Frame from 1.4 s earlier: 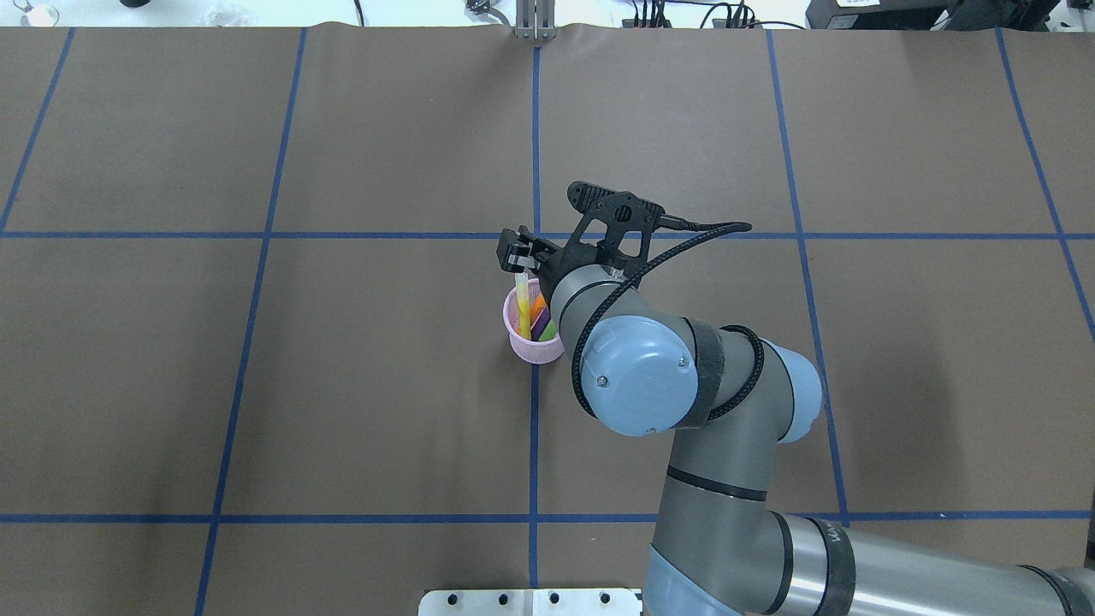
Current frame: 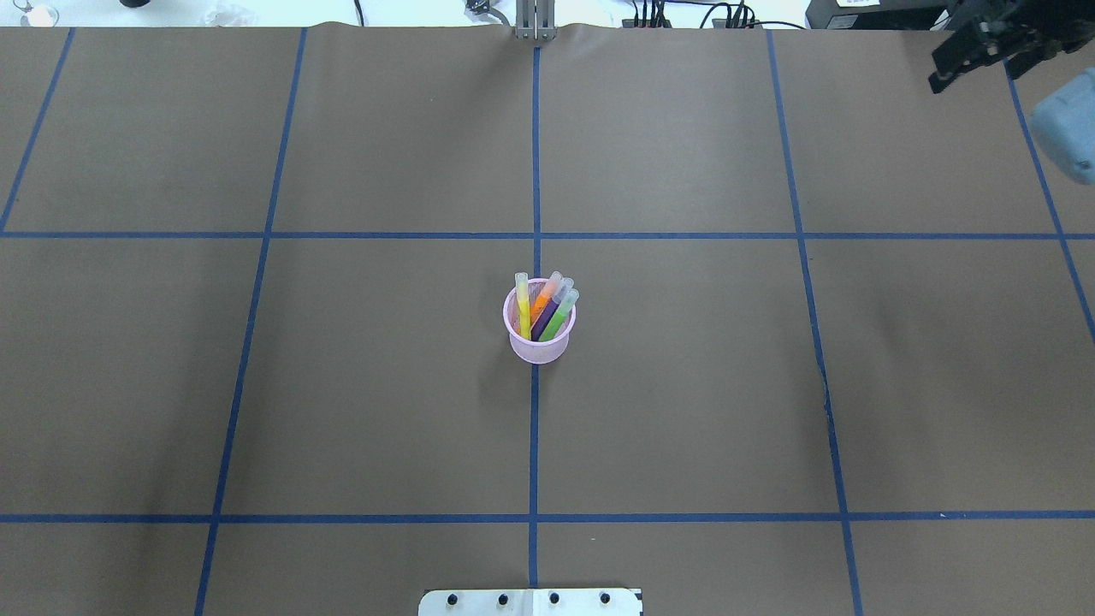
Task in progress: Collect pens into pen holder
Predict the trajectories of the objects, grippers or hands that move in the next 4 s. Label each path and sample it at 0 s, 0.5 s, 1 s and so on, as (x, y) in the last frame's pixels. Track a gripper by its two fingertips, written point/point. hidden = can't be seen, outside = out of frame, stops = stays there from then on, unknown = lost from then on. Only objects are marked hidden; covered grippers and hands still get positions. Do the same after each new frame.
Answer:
robot's right gripper: (938, 88)/(1009, 75) outside outside outside stops

